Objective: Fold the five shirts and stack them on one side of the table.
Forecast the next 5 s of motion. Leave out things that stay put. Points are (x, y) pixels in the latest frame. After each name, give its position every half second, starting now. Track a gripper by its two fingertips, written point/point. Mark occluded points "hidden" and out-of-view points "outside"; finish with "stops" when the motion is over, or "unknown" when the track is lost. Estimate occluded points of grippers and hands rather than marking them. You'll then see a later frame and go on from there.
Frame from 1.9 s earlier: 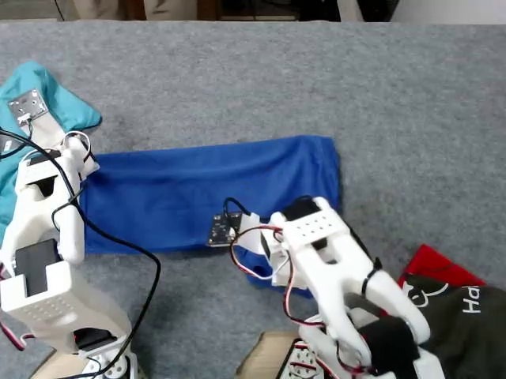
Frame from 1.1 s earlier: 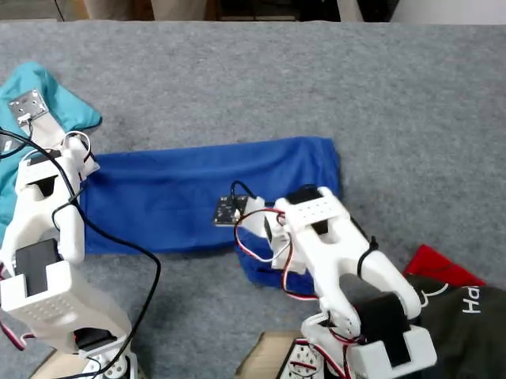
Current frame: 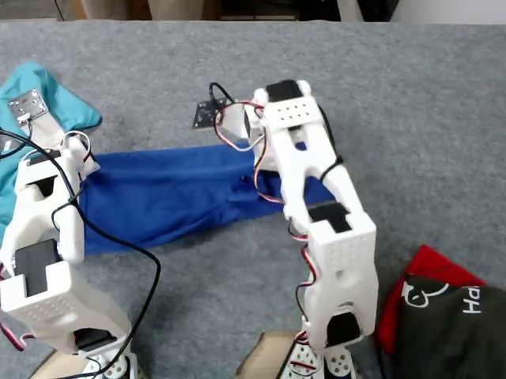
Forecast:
blue shirt: (203, 192) (203, 192) (203, 192) (203, 192) (203, 192) (203, 192) (203, 192) (203, 192) (204, 192) (213, 189) (235, 186)
left gripper: (87, 186)/(76, 190) (87, 186)/(76, 190) (87, 186)/(76, 190) (87, 186)/(76, 190) (86, 185)/(75, 190) (79, 184)/(67, 191) (79, 191)/(59, 202) (98, 202)/(75, 212) (98, 202)/(88, 208) (130, 189)/(124, 192) (193, 176)/(187, 177)
right gripper: (273, 167)/(279, 169) (269, 156)/(277, 159) (263, 188)/(273, 194) (247, 171)/(255, 176) (250, 154)/(259, 159) (308, 124)/(318, 127) (357, 142)/(367, 145) (360, 160)/(370, 163) (381, 165)/(392, 169) (394, 168)/(405, 170) (397, 168)/(410, 169)

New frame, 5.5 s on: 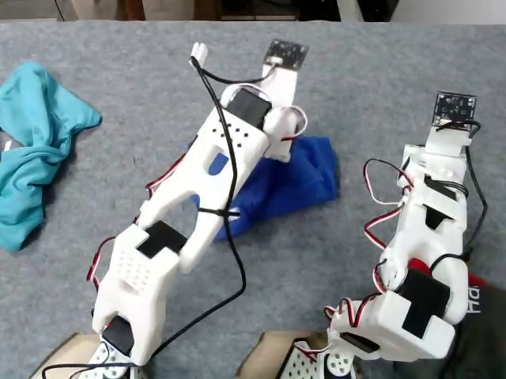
blue shirt: (262, 182) (270, 178) (278, 179) (282, 181) stops
left gripper: (264, 166)/(259, 164) (304, 170)/(298, 167) (323, 182)/(316, 178) (315, 172)/(301, 166) (290, 164)/(270, 158) (192, 164)/(176, 165) (174, 172)/(164, 173) (173, 171)/(164, 173) (173, 171)/(164, 173) (173, 171)/(164, 173) (189, 161)/(179, 162)
right gripper: (414, 166)/(426, 168) (414, 166)/(426, 168) (414, 166)/(426, 168) (415, 166)/(427, 168) (408, 163)/(420, 165) (366, 147)/(379, 147) (306, 149)/(318, 147) (293, 155)/(303, 154) (303, 172)/(312, 173) (332, 195)/(342, 196) (377, 202)/(389, 204)

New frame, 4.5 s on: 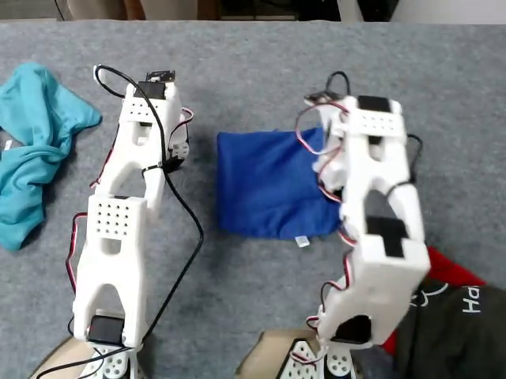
left gripper: (173, 171)/(164, 173) (189, 161)/(179, 162) (217, 151)/(206, 150) (220, 158)/(212, 156) (215, 154)/(207, 153) (213, 136)/(193, 141) (203, 141)/(178, 146) (187, 154)/(158, 157) (180, 160)/(150, 163) (178, 161)/(147, 163) (176, 161)/(145, 163)
right gripper: (332, 195)/(342, 196) (377, 202)/(389, 204) (371, 211)/(384, 212) (348, 210)/(360, 211) (354, 202)/(364, 204) (363, 202)/(374, 204) (355, 206)/(367, 210) (336, 204)/(351, 211) (326, 194)/(347, 205) (328, 188)/(345, 198) (334, 183)/(344, 189)

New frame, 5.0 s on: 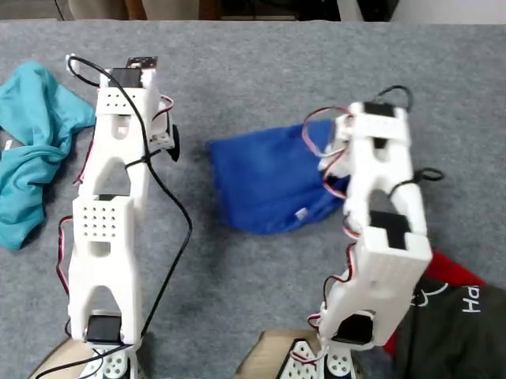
blue shirt: (281, 177) (369, 216) (437, 273) (455, 306) (451, 306) stops
left gripper: (176, 161)/(145, 163) (149, 157)/(117, 163) (136, 153)/(104, 161) (134, 149)/(103, 158) (112, 142)/(81, 155) (66, 128)/(38, 150) outside outside outside outside outside
right gripper: (334, 183)/(344, 189) (429, 218)/(435, 224) (483, 246)/(488, 253) outside outside outside outside outside (329, 218)/(341, 218) (324, 212)/(336, 214) (319, 207)/(331, 210)

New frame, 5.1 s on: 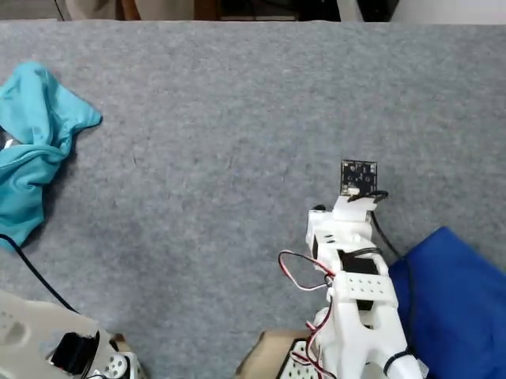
white shirt with black print: hidden hidden hidden hidden hidden hidden hidden (36, 159) (100, 204) (112, 213) (105, 216)
left gripper: outside outside outside outside outside outside outside (71, 113)/(60, 117) (194, 182)/(159, 174) (73, 195)/(41, 214) (36, 225)/(20, 238)

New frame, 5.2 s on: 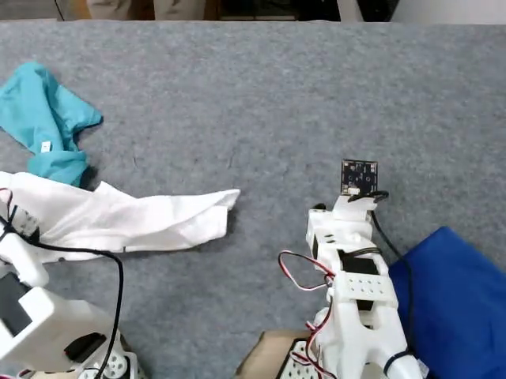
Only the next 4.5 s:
white shirt with black print: (101, 218) (136, 207) (182, 192) (203, 187) (203, 188) (205, 187) (201, 187) stops
left gripper: (36, 243)/(28, 247) (97, 193)/(89, 196) (179, 156)/(167, 156) (130, 151)/(105, 162) (138, 162)/(101, 183) (145, 179)/(131, 188) (106, 187)/(99, 191) (67, 193)/(59, 197) (58, 196)/(50, 199) (58, 196)/(50, 199)
right gripper: (319, 205)/(330, 208) (342, 207)/(355, 206) (353, 212)/(366, 208) (291, 204)/(308, 195) (241, 176)/(260, 166) (256, 152)/(265, 148) (290, 144)/(298, 141) (210, 178)/(228, 169) (193, 192)/(218, 177) (202, 182)/(215, 177)

